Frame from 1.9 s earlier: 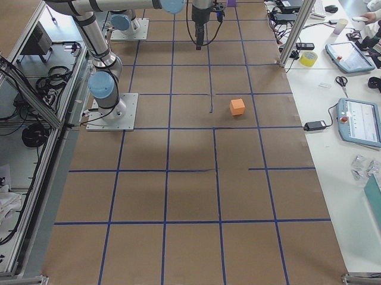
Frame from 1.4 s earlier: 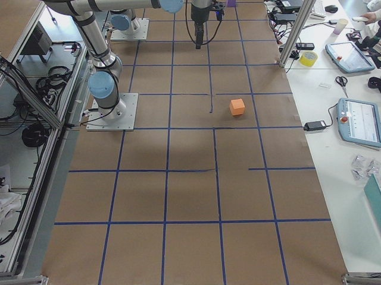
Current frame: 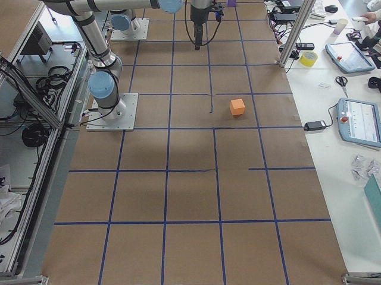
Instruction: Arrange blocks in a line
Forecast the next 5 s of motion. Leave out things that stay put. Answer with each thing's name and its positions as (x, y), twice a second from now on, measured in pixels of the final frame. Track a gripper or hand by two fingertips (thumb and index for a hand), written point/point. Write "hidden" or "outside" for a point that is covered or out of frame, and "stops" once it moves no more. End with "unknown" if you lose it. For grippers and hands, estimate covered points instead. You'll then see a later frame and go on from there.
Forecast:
orange block: (237, 107) (237, 107) (237, 107) (237, 107) (237, 107) (237, 107) (237, 107) (237, 107) (237, 95) (237, 73) (232, 57)
human hand: (361, 17)/(360, 16) (359, 18)/(357, 16) (357, 18)/(354, 16) (355, 19)/(352, 17) (354, 19)/(350, 16) (352, 20)/(348, 16) (352, 20)/(349, 17) stops
robot's right gripper: (197, 38)/(197, 50) (204, 43)/(205, 54) (216, 55)/(219, 66) (228, 73)/(234, 84) (237, 89)/(243, 100) (238, 96)/(245, 107) (238, 99)/(244, 111) (238, 102)/(243, 112) (241, 95)/(244, 102) (240, 68)/(241, 76) (235, 52)/(235, 58)

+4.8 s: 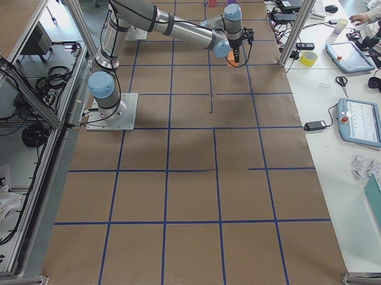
orange block: (233, 58) (228, 56) (226, 55) (225, 57) (225, 58) (225, 58) (225, 58) (225, 58) (225, 58) (225, 57) (227, 51)
robot's left gripper: outside outside outside outside outside (220, 3)/(221, 11) (227, 27)/(227, 35) (228, 45)/(228, 52) (226, 52)/(226, 60) (225, 53)/(226, 61) (227, 52)/(227, 57)
robot's right gripper: (236, 56)/(237, 62) (231, 51)/(232, 57) (228, 51)/(228, 57) (227, 48)/(227, 58) (229, 44)/(230, 54) (225, 41)/(228, 52) (216, 40)/(219, 51) (210, 40)/(213, 51) stops

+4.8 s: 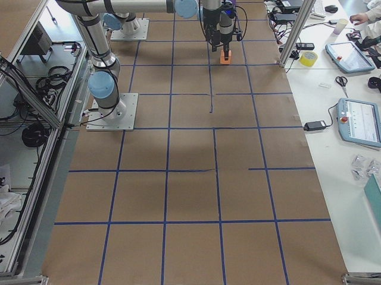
orange block: (226, 57) (229, 41) (233, 26) hidden hidden hidden hidden hidden hidden hidden hidden
robot's left gripper: (226, 54)/(226, 60) (231, 42)/(232, 47) (232, 22)/(234, 27) (227, 2)/(229, 6) outside outside outside outside/(222, 1) (221, 1)/(222, 4) stops

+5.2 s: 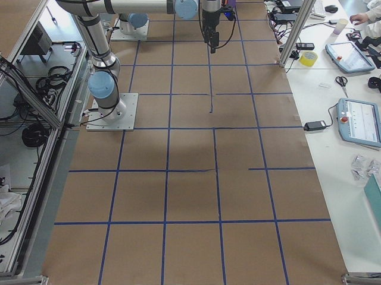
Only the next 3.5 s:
robot's left gripper: (222, 1)/(223, 4) (222, 1)/(223, 4) (221, 1)/(222, 5) outside/(221, 3) outside outside outside outside

